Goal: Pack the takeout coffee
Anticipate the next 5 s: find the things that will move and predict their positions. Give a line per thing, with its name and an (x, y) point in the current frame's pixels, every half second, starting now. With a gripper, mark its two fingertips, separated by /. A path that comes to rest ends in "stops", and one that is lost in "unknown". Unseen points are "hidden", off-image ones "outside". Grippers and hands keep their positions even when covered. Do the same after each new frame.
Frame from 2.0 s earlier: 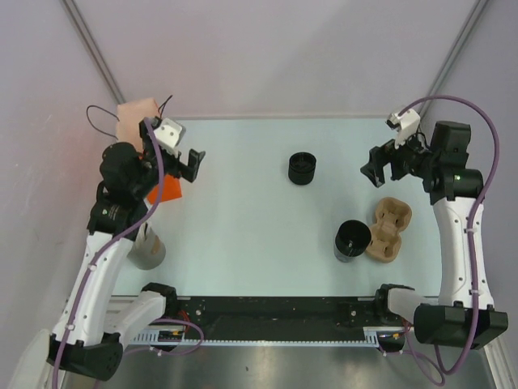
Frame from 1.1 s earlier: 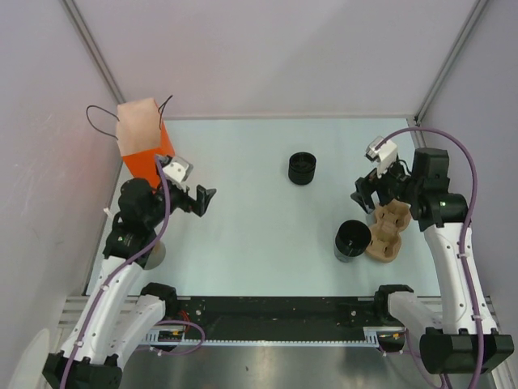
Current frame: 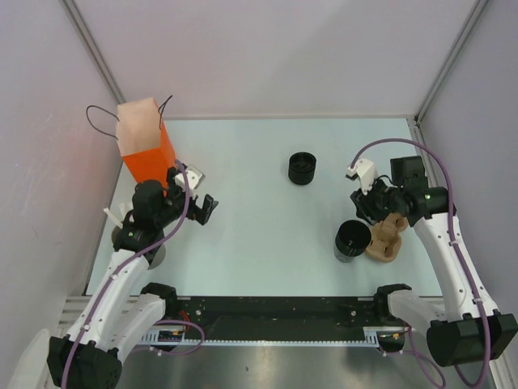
dark translucent coffee cup: (351, 239) (351, 239) (351, 239) (351, 239) (353, 240) (354, 239) (354, 236) (355, 234) (352, 223) (349, 213) (322, 199)
robot's right gripper: (358, 214)/(365, 205) (361, 224)/(366, 216) (362, 224)/(365, 220) (363, 224)/(364, 222) (363, 223)/(363, 223) (364, 222)/(364, 222) (364, 221)/(364, 221) (366, 216)/(366, 216) (369, 210)/(369, 210) (369, 197)/(369, 197) (327, 180)/(327, 180)

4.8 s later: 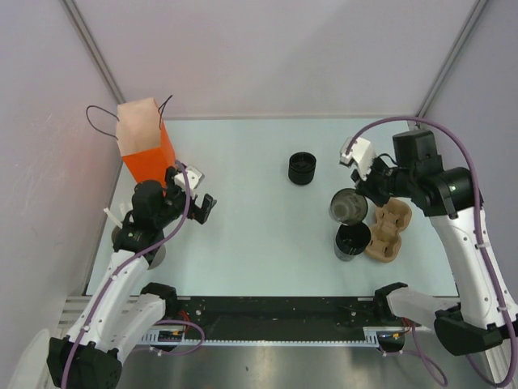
dark translucent coffee cup: (347, 207) (298, 191) (268, 184) (257, 198) (256, 207) (254, 208) (253, 209) (254, 206) stops
robot's right gripper: (357, 190)/(357, 190) (304, 173)/(304, 173) (272, 169)/(272, 169) (264, 181)/(264, 181) (263, 192)/(263, 192) (261, 194)/(261, 194) (259, 195)/(259, 195) (260, 191)/(260, 191) (261, 191)/(261, 191) (262, 190)/(263, 189) (262, 193)/(266, 186)

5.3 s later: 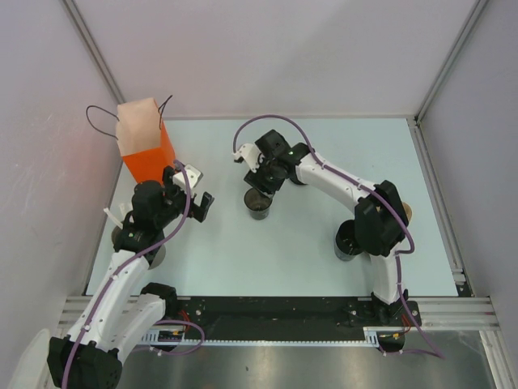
black cup lid: hidden (302, 164) (302, 164) (302, 164) (302, 164) (304, 164) (306, 160) (292, 157) (272, 188) (264, 208) (256, 228)
robot's left gripper: (189, 181)/(213, 198) (189, 181)/(213, 198) (189, 181)/(213, 198) (190, 181)/(214, 198) (190, 182)/(214, 198) (190, 182)/(214, 198) (190, 182)/(214, 198) (191, 183)/(215, 202) (207, 178)/(223, 206) (238, 190)/(237, 225) (251, 190)/(244, 225)
robot's right gripper: (263, 195)/(270, 183) (279, 165)/(292, 149) (298, 167)/(308, 152) (297, 173)/(304, 160) (299, 174)/(303, 167) (301, 171)/(301, 170) (300, 168)/(301, 166) (292, 163)/(292, 162) (278, 206)/(278, 205) (280, 226)/(279, 224) (268, 244)/(266, 243)

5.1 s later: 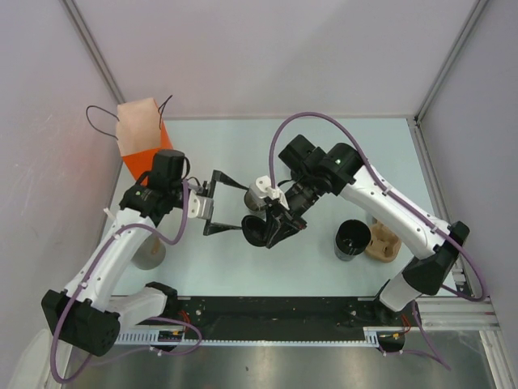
black cup lid: (254, 231) (253, 229) (254, 232) (260, 226) (256, 201) hidden hidden hidden (257, 196) stops
robot's left gripper: (252, 192)/(244, 228) (257, 215)/(248, 238) (256, 227)/(253, 235) (256, 224)/(254, 231) (253, 205)/(254, 211) (252, 194)/(253, 197) (252, 192)/(254, 195) (253, 194)/(254, 197) (252, 192)/(253, 195) (251, 192)/(253, 195) (242, 181)/(250, 198)
robot's right gripper: (266, 245)/(265, 243) (263, 243)/(262, 241) (268, 239)/(264, 234) (287, 227)/(284, 201) (286, 196)/(292, 173) (268, 196)/(271, 179) (257, 193)/(258, 181) (254, 187)/(255, 176) (256, 180)/(256, 175) (256, 178)/(256, 178) (258, 181)/(258, 181)

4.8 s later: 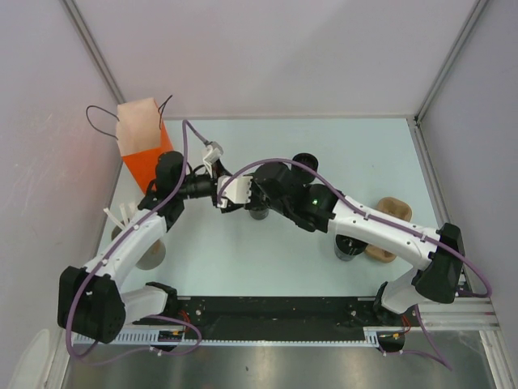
black cup lid: (257, 196) (260, 189) (265, 180) (258, 187) (256, 196) stops
robot's left gripper: (247, 187)/(253, 200) (228, 161)/(239, 182) (213, 174)/(228, 199) (210, 180)/(225, 208) (211, 185)/(226, 212) stops
robot's right gripper: (257, 179)/(257, 179) (266, 175)/(266, 175) (270, 164)/(270, 164) (263, 180)/(263, 180) (259, 186)/(259, 186) stops

